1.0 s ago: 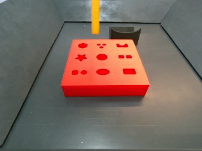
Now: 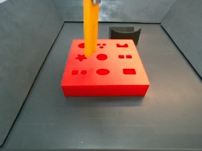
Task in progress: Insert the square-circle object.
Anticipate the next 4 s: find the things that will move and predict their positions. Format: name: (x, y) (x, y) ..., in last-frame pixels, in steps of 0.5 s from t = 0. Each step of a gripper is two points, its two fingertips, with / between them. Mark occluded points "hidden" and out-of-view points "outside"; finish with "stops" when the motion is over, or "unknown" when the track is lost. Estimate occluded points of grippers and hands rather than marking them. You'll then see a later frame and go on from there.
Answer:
yellow square-circle peg: (91, 21) (86, 30) (85, 38) (83, 38) (76, 44) (77, 46) (77, 46) (77, 50) (77, 52)
gripper: (99, 4)/(84, 0) (92, 17)/(83, 11) (87, 27)/(83, 20) (82, 26)/(83, 20) (74, 34)/(76, 27) (75, 36)/(77, 29) (74, 36)/(76, 29) (77, 39)/(79, 32) (75, 47)/(77, 39)

